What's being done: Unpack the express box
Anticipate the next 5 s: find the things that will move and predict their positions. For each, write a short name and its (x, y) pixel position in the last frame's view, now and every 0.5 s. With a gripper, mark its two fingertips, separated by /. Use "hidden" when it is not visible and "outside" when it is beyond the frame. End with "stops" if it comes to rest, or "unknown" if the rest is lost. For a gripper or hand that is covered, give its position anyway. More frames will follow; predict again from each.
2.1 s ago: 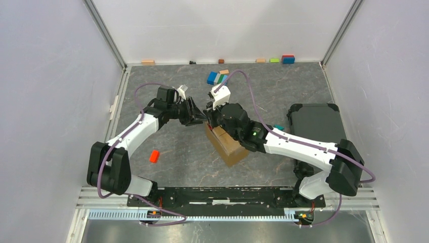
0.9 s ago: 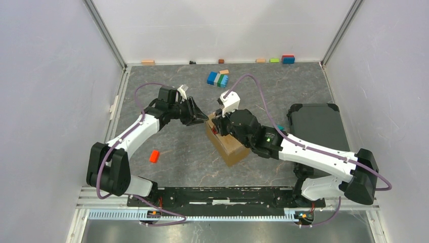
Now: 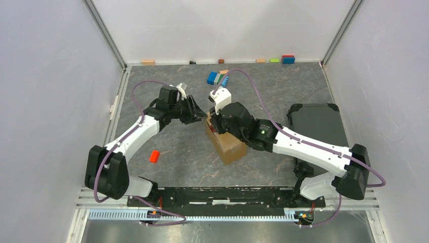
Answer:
red and black utility knife: (214, 124) (213, 120) (214, 120) (216, 123) (218, 124) (219, 125) (222, 126) (224, 126) (225, 127) (227, 128) (229, 129)
robot's left gripper: (201, 119)/(206, 116) (199, 124)/(207, 121) (204, 124)/(212, 121) (210, 128)/(215, 125) (207, 131)/(216, 127) (207, 132)/(217, 128) (207, 131)/(217, 128) (206, 131)/(217, 128) (206, 131)/(216, 127) (202, 129)/(213, 126) (198, 126)/(209, 122)
robot's right gripper: (212, 118)/(215, 116) (211, 114)/(213, 112) (211, 114)/(213, 113) (212, 116)/(215, 114) (213, 117)/(215, 115) (215, 118)/(218, 116) (219, 117)/(221, 115) (219, 120)/(222, 118) (224, 123)/(226, 121) stops

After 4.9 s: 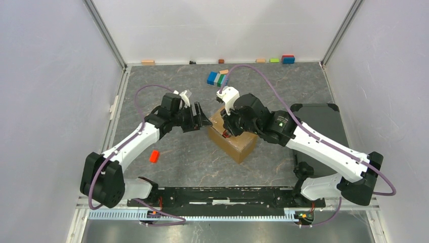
red and black utility knife: (228, 128) (232, 131) (237, 133) (242, 135) (246, 137) (250, 139) (252, 139) (254, 140) (255, 140) (250, 142) (242, 149)
robot's left gripper: (200, 127)/(211, 123) (197, 125)/(208, 121) (197, 125)/(208, 121) (198, 125)/(208, 121) (198, 125)/(209, 121) (198, 125)/(209, 121) (197, 123)/(208, 119) (196, 116)/(208, 114) (222, 114)/(233, 115) (225, 114)/(236, 118) (227, 138)/(228, 154)
robot's right gripper: (225, 124)/(228, 122) (230, 127)/(232, 125) (236, 130)/(238, 128) (240, 133)/(243, 130) (245, 134)/(248, 132) (251, 135)/(254, 133) (257, 133)/(259, 131) (261, 134)/(263, 133) (253, 136)/(255, 134) (249, 133)/(251, 131) (238, 144)/(239, 141)

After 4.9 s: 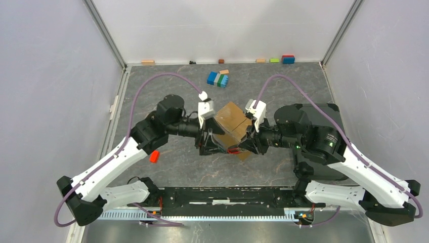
red and black utility knife: (243, 149) (241, 150) (240, 149) (234, 137) (230, 124) (229, 119) (230, 119) (244, 125) (260, 136) (265, 145) (258, 135)
robot's left gripper: (225, 133)/(227, 149) (237, 143)/(235, 159) (239, 154)/(239, 155) (235, 142)/(235, 144) (229, 131)/(229, 132) (230, 127)/(230, 128) (232, 127)/(232, 128) (229, 122)/(231, 127) (212, 102)/(220, 103) (205, 108)/(213, 108) (200, 117)/(206, 117)
robot's right gripper: (239, 143)/(240, 141) (236, 145)/(238, 142) (237, 145)/(238, 142) (231, 127)/(246, 111) (229, 111)/(241, 98) (222, 117)/(225, 111) (222, 113)/(223, 111) (231, 115)/(233, 114) (259, 130)/(263, 129) (262, 139)/(266, 139) (254, 130)/(257, 129)

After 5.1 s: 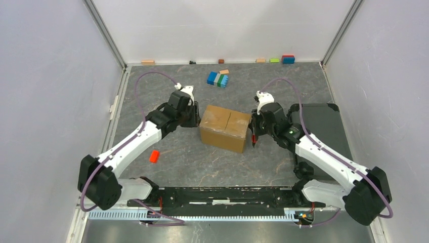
brown cardboard box: (225, 129) (221, 129) (216, 128) (212, 125) (215, 122) (219, 126) (219, 126) (220, 129) (223, 134) (223, 136) (223, 138)
red and black utility knife: (254, 130) (251, 128) (250, 126) (250, 124) (248, 122) (248, 119) (250, 119) (252, 117) (245, 111) (232, 112) (228, 112)
robot's left gripper: (195, 121)/(201, 121) (188, 117)/(195, 117) (197, 114)/(198, 114) (183, 113)/(183, 113) (192, 135)/(192, 135) (203, 145)/(203, 145) (182, 120)/(186, 119) (197, 110)/(202, 108) (203, 131)/(207, 130) (192, 117)/(202, 115) (216, 119)/(223, 119)
robot's right gripper: (250, 125)/(253, 125) (246, 122)/(249, 121) (247, 121)/(250, 120) (246, 119)/(249, 118) (244, 117)/(248, 116) (243, 114)/(246, 113) (247, 115)/(250, 113) (249, 113)/(252, 112) (240, 105)/(243, 103) (224, 108)/(227, 105) (219, 107)/(222, 105)

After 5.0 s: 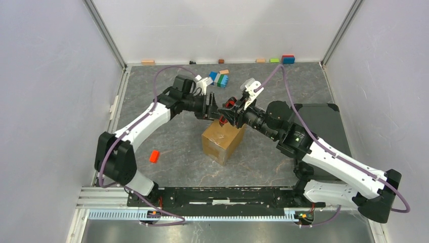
brown cardboard box: (223, 138) (229, 140) stops
red and black utility knife: (227, 112) (221, 122) (220, 124) (218, 125) stops
robot's left gripper: (217, 119)/(224, 119) (230, 119)/(235, 120) (225, 118)/(232, 118) (222, 124)/(228, 124) stops
robot's right gripper: (219, 108)/(221, 105) (212, 118)/(215, 115) (212, 120)/(215, 117) (210, 119)/(213, 117) stops

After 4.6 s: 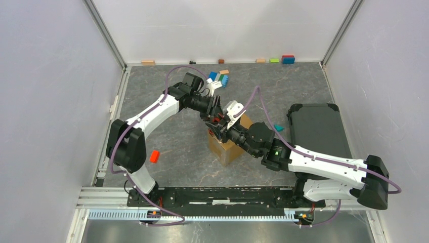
red and black utility knife: (215, 126) (216, 127) (217, 128) (218, 129) (222, 133) (225, 136) stops
robot's left gripper: (223, 124)/(227, 124) (223, 124)/(227, 124) (222, 124)/(227, 124) (223, 124)/(227, 123) (224, 124)/(228, 123) (224, 124)/(228, 123) (223, 121)/(229, 121) (215, 120)/(222, 120) (215, 125)/(219, 125) stops
robot's right gripper: (207, 121)/(210, 118) (208, 121)/(211, 118) (207, 123)/(210, 120) (211, 125)/(214, 122) (213, 127)/(216, 124) (220, 131)/(222, 128) stops

